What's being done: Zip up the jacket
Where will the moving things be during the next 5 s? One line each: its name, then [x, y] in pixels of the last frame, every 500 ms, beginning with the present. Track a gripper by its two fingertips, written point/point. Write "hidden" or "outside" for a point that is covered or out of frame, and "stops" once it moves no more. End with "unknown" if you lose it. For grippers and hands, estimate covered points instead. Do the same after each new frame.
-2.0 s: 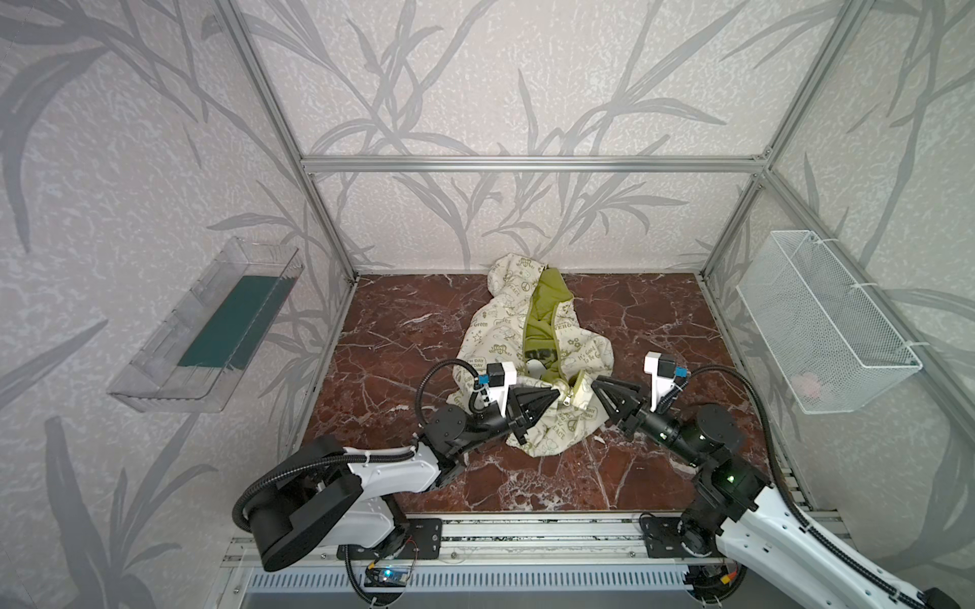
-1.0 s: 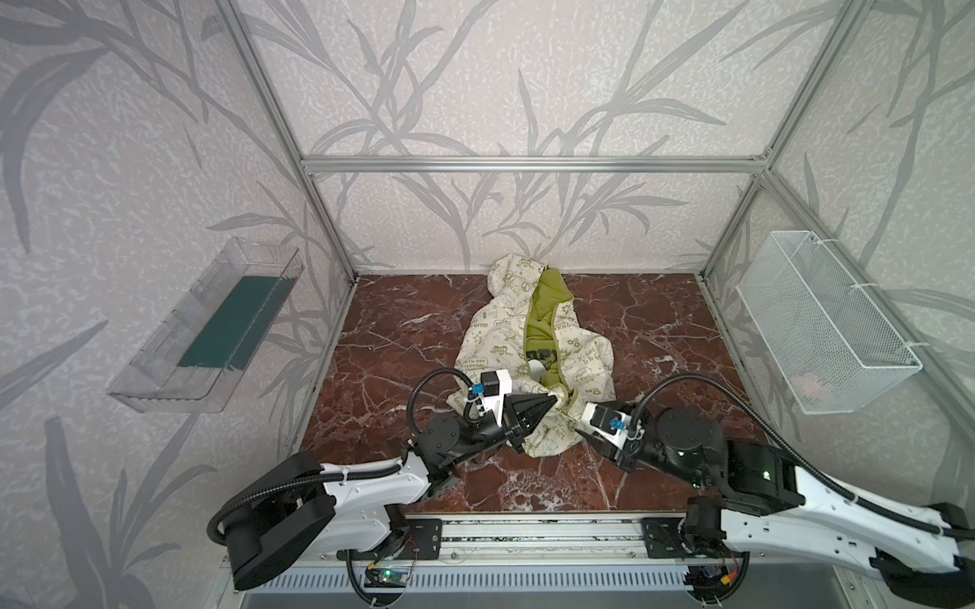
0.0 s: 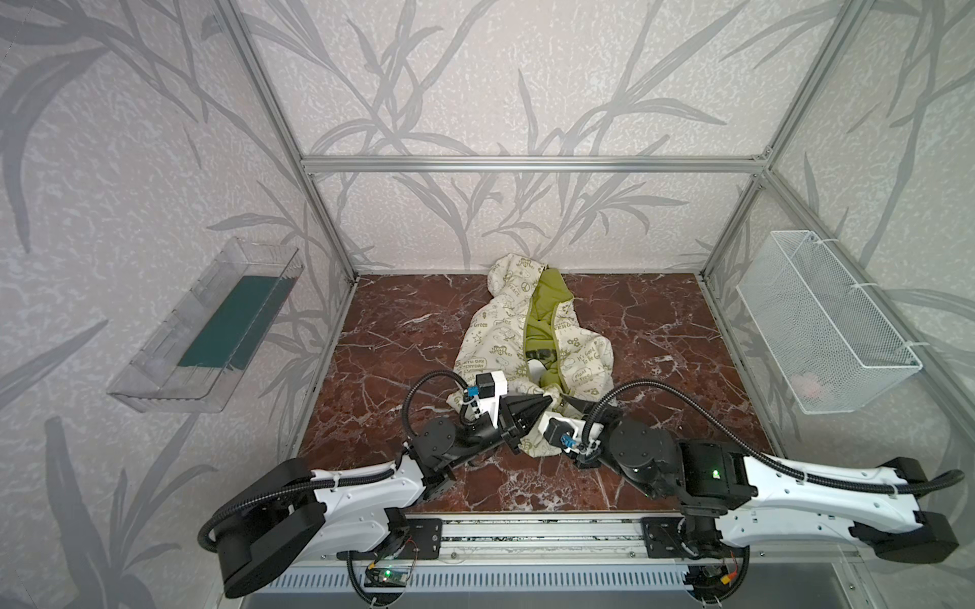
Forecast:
robot's right gripper: [551, 420]/[561, 396] [555, 415]/[562, 399] [559, 411]/[564, 402] [563, 408]/[567, 401] [554, 420]/[565, 396] [556, 414]/[563, 399] [559, 410]/[564, 401] [563, 406]/[565, 402] [563, 405]/[563, 404] [560, 394]/[561, 393] [546, 393]/[547, 393]

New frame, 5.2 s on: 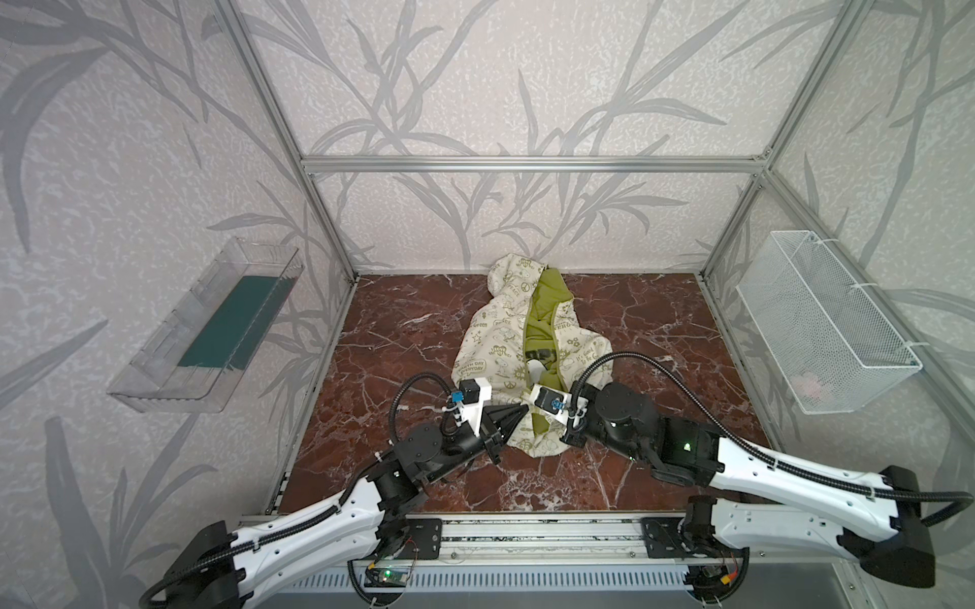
robot's left gripper: [528, 408]/[528, 409] [511, 413]/[512, 414] [487, 430]/[488, 430] [481, 437]/[482, 437] [478, 435]/[485, 435] [483, 436]/[486, 436] [484, 436]/[485, 436] [475, 440]/[476, 440] [470, 444]/[471, 443] [466, 445]/[467, 445] [460, 441]/[461, 441]
robot's right gripper: [542, 394]/[542, 394] [528, 410]/[529, 410] [503, 434]/[504, 434] [495, 442]/[495, 441] [492, 442]/[492, 442] [492, 439]/[493, 438] [497, 428]/[497, 428] [500, 404]/[501, 403] [538, 347]/[539, 347] [555, 320]/[556, 319] [589, 272]/[590, 272]

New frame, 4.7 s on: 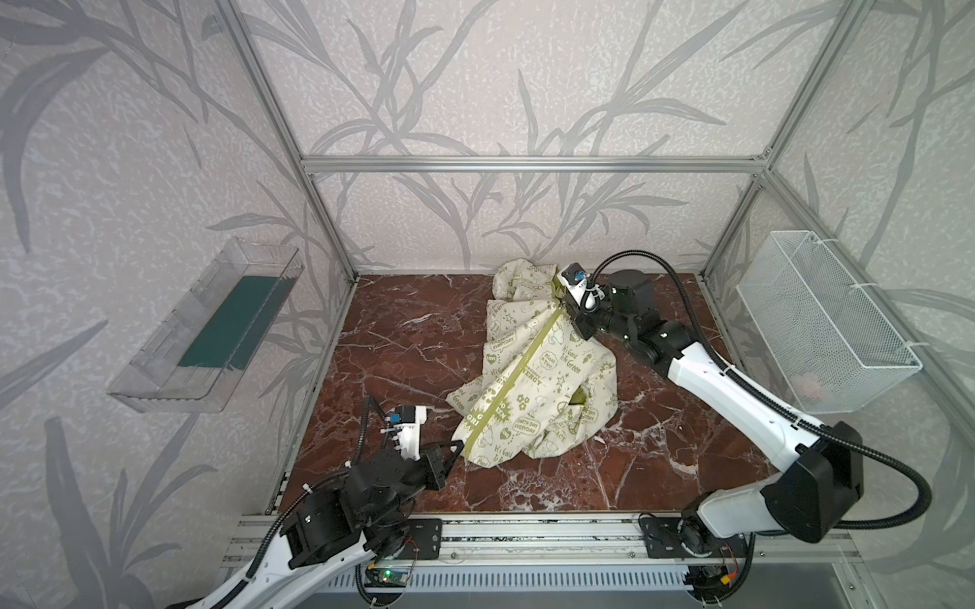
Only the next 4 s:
cream patterned jacket with green zipper: [538, 368] [548, 375] [556, 380] stops
robot's left gripper: [463, 444]/[463, 444] [459, 438]/[460, 438] [450, 439]/[451, 439] [446, 441]/[447, 441] [427, 440]/[455, 436] [395, 422]/[435, 415] [378, 369]/[423, 359] [373, 375]/[412, 367] [381, 359]/[419, 353]
robot's right gripper: [566, 298]/[566, 297] [597, 273]/[597, 273] [617, 279]/[618, 279] [631, 267]/[632, 267] [628, 274]/[661, 256] [638, 300]/[678, 287] [631, 368]/[670, 363] [633, 367]/[671, 365] [626, 366]/[663, 362]

